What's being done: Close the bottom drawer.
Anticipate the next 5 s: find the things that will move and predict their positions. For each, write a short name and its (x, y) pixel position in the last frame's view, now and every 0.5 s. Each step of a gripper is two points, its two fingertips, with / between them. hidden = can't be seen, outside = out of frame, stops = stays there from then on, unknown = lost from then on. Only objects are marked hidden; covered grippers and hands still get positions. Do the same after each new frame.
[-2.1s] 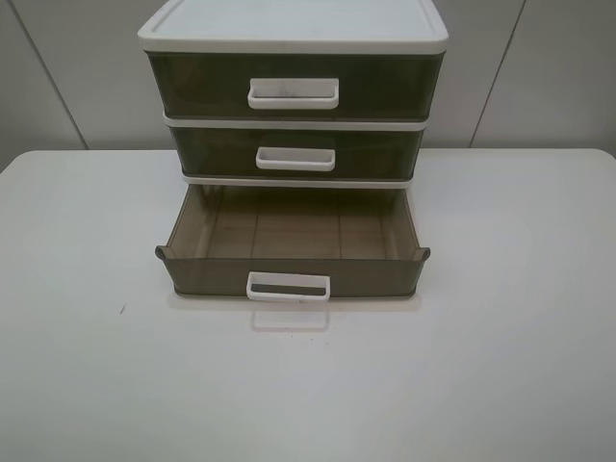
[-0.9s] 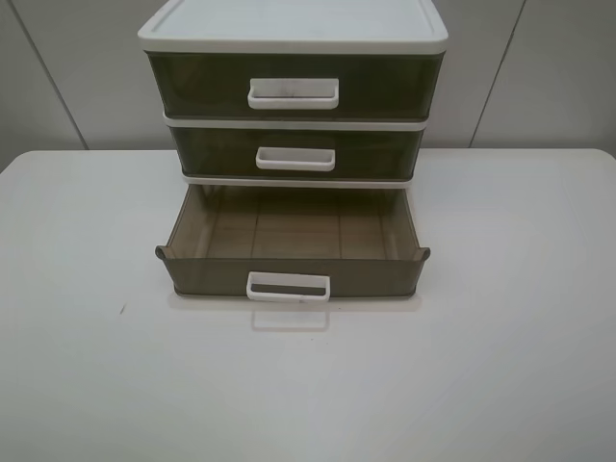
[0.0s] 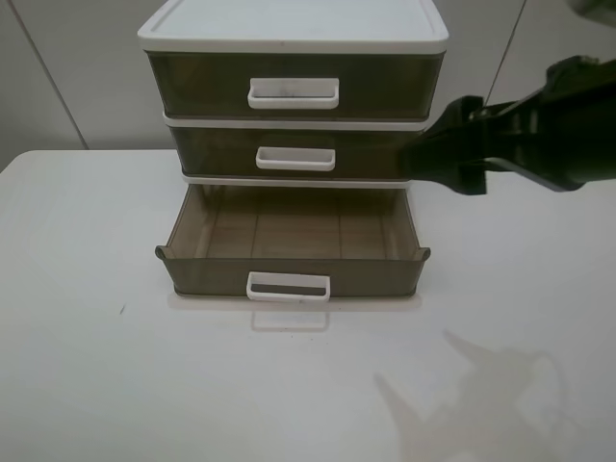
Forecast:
translucent olive drawer with white handle: (293, 238) (293, 238) (293, 238) (293, 238) (292, 238) (291, 238) (290, 239) (290, 239) (290, 237) (292, 228) (295, 214)
black robot gripper: (398, 159)/(438, 125) (260, 182)/(314, 150) (305, 221)/(349, 209) (310, 268)/(332, 257) (313, 294)/(323, 284) (311, 300)/(321, 290) (303, 298)/(313, 287) (293, 284)/(304, 273) (291, 276)/(302, 267) (296, 258)/(307, 250) (298, 235)/(309, 229)

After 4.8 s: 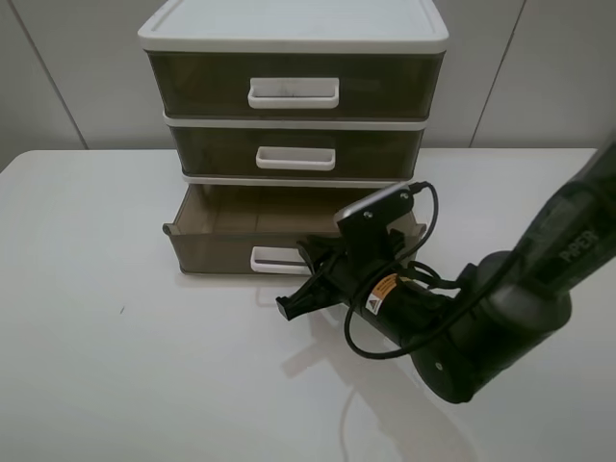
translucent olive drawer with white handle: (295, 219) (296, 207) (297, 197) (297, 197) (297, 190) stops
black robot gripper: (297, 244)/(308, 237) (299, 225)/(310, 220) (301, 211)/(312, 206) (289, 211)/(300, 206) (284, 207)/(294, 203) (283, 204)/(294, 201) (293, 205)/(305, 201) (322, 209)/(352, 200) (407, 193)/(460, 171) outside outside

